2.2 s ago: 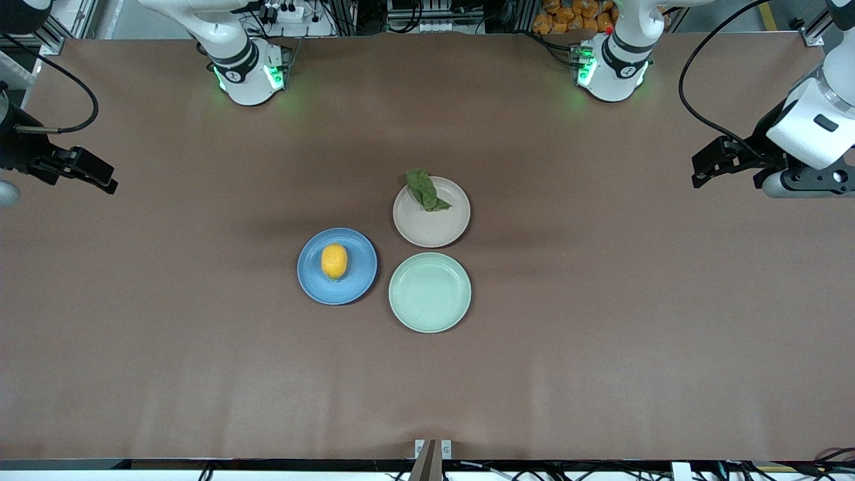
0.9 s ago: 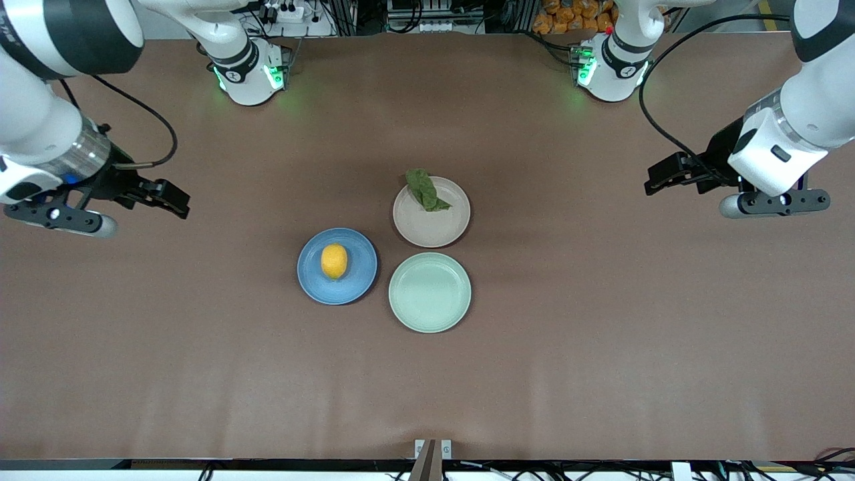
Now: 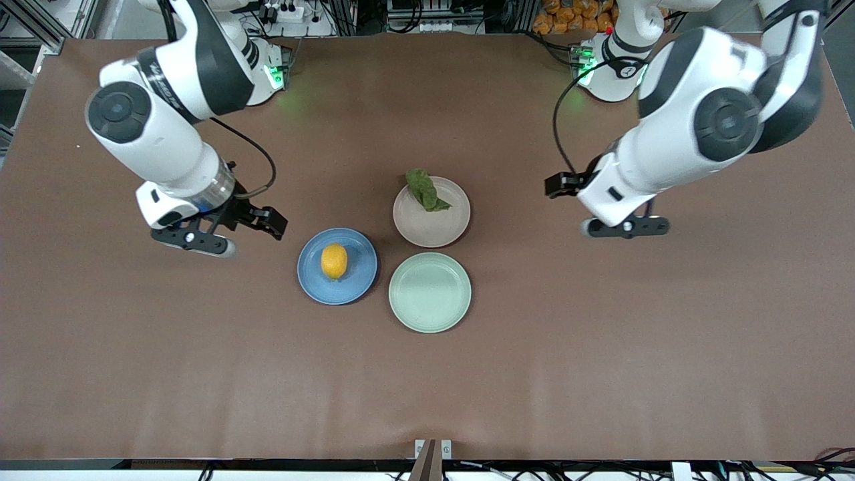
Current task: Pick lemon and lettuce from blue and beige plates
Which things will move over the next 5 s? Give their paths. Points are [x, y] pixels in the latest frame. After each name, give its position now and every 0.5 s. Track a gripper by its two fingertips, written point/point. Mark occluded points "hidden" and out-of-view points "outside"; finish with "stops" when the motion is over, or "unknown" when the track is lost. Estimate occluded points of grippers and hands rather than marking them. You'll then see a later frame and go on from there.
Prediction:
yellow lemon: [334, 261] [334, 261] [334, 262] [334, 265] [334, 265] [334, 265] [334, 265] [334, 265] [334, 265] [328, 264] [293, 263]
robot's left gripper: [553, 195]/[599, 193] [491, 194]/[533, 190] [451, 214]/[488, 204] [434, 218]/[465, 202] [418, 208]/[449, 194] [414, 202]/[444, 189] [411, 199]/[440, 187] [419, 194]/[429, 190] [420, 198]/[421, 197] [438, 216]/[439, 216] [488, 237]/[489, 237]
robot's right gripper: [236, 226]/[279, 235] [270, 236]/[309, 244] [293, 247]/[329, 254] [303, 253]/[338, 260] [310, 254]/[344, 262] [315, 255]/[349, 263] [319, 258]/[352, 266] [321, 260]/[351, 268] [328, 263]/[348, 267] [322, 260]/[342, 265] [300, 252]/[322, 256]

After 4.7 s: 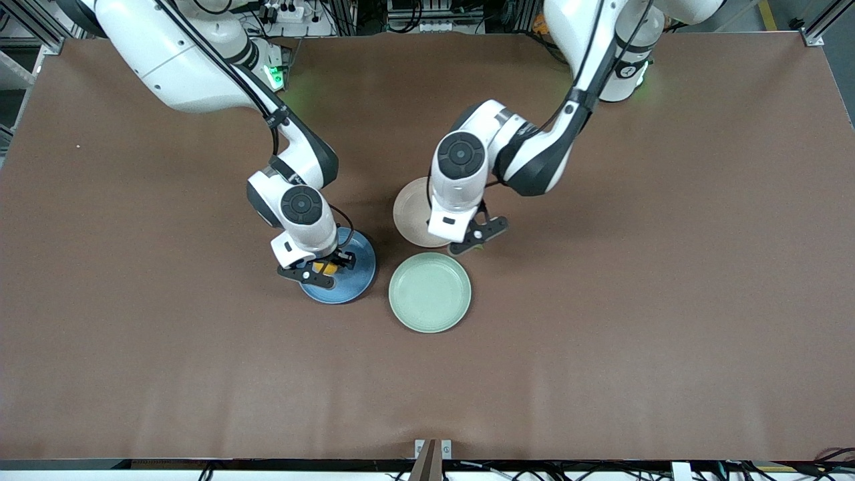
yellow lemon: [325, 263] [277, 263] [230, 262] [204, 262] [200, 259] [204, 259] [209, 259] stops
green lettuce leaf: hidden hidden [598, 266] [628, 275] [616, 295] [596, 301] stops
robot's left gripper: [454, 226]/[455, 225] [511, 244]/[512, 243] [573, 265]/[574, 265] [635, 282]/[636, 282] [617, 292]/[642, 289] [601, 286]/[643, 282] [651, 259]/[694, 255] [665, 236]/[708, 233] [656, 216]/[699, 215] [668, 225]/[717, 226] [688, 197]/[742, 200]
robot's right gripper: [318, 260]/[339, 265] [281, 249]/[304, 253] [224, 255]/[248, 256] [193, 265]/[216, 264] [196, 262]/[218, 258] [196, 260]/[218, 257] [204, 263]/[225, 260] [208, 261]/[229, 260] [199, 261]/[232, 259] [182, 260]/[217, 258] [159, 244]/[196, 243]

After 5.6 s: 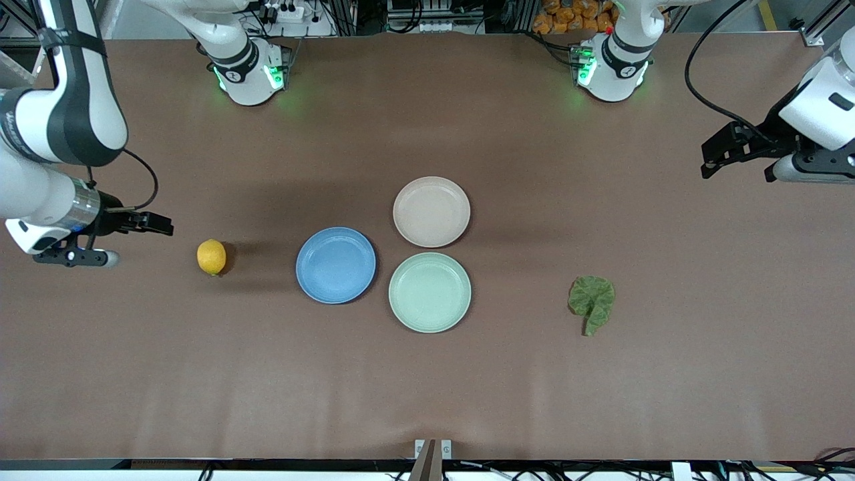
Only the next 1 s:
robot's right gripper: [130, 229]/[171, 231] [99, 221]/[144, 223] [86, 212]/[133, 218]

